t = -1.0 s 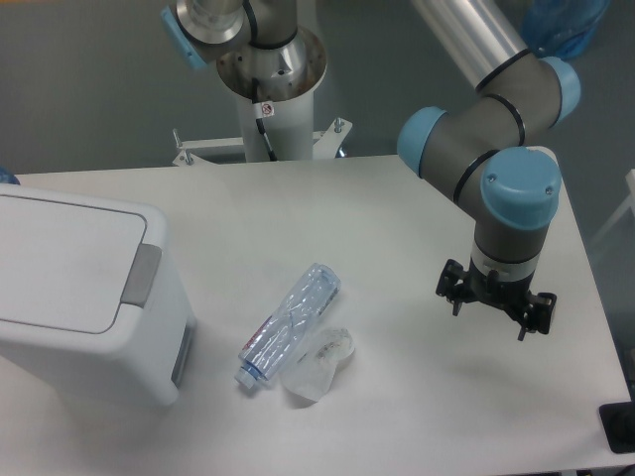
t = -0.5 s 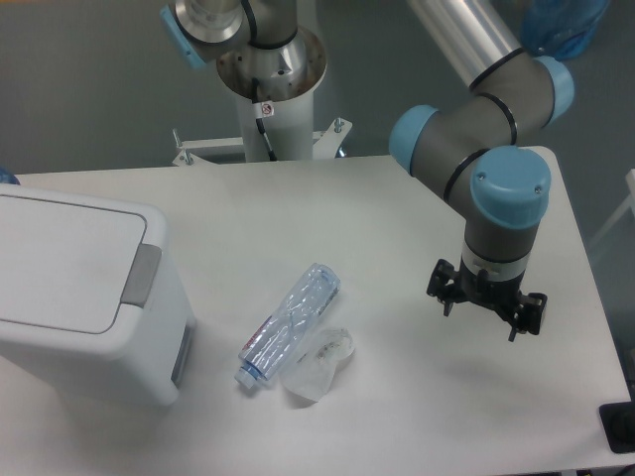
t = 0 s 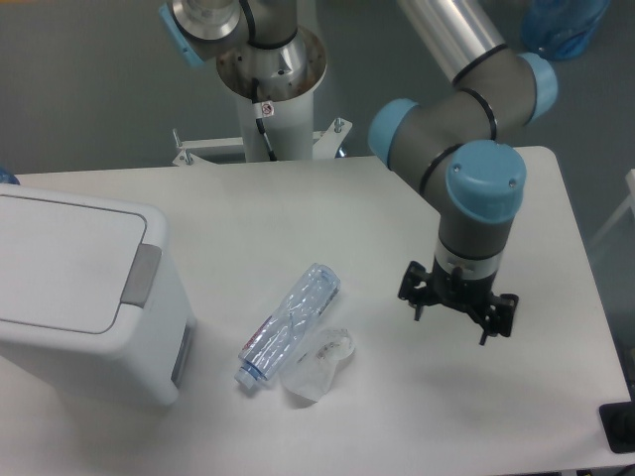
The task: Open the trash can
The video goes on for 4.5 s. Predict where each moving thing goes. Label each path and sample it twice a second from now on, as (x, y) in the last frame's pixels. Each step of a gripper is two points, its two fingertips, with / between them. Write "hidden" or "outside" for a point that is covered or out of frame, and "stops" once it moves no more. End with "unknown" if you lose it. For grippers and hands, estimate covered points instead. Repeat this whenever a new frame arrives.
gripper: (484, 340)/(424, 318) (425, 342)/(361, 329) (338, 350)/(271, 332) (263, 309)/(188, 288) (214, 302)/(140, 277) (215, 306)/(142, 280) (219, 306)/(148, 281) (218, 305)/(147, 279) (276, 302)/(203, 282) (405, 301)/(334, 283)

